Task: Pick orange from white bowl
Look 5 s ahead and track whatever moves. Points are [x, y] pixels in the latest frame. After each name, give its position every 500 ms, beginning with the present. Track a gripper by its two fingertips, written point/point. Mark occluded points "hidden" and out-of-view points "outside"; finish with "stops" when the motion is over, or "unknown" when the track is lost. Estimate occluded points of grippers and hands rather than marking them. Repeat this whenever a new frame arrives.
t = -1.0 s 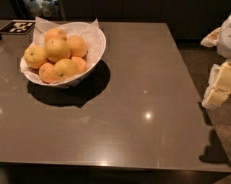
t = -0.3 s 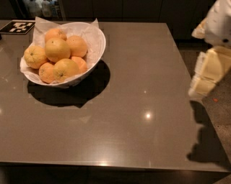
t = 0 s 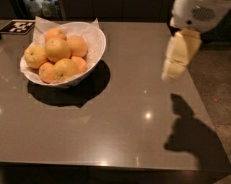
robot gripper: [167, 78]/[173, 24] [141, 65]/[150, 14] [121, 59]/[131, 9] [92, 57]/[103, 7] [76, 54]/[88, 5] [68, 50]/[81, 4] [54, 45]/[71, 5] [52, 45]/[70, 10] [47, 49]/[66, 16] [47, 51]/[64, 23] [48, 55]/[63, 29]

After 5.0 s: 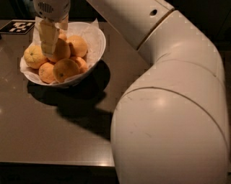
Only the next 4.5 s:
yellowish orange: [57, 50] [57, 50] [57, 50] [58, 50] [58, 50] [56, 48] [54, 44] [49, 27] [47, 23] [56, 36]
robot gripper: [48, 55]/[63, 29] [49, 57]/[62, 35] [49, 59]/[62, 39] [51, 61]/[62, 41] [52, 61]/[62, 42] [50, 59]/[61, 41] [48, 55]/[59, 36] [44, 43]/[55, 21] [43, 43]/[53, 19] [52, 54]/[61, 28]

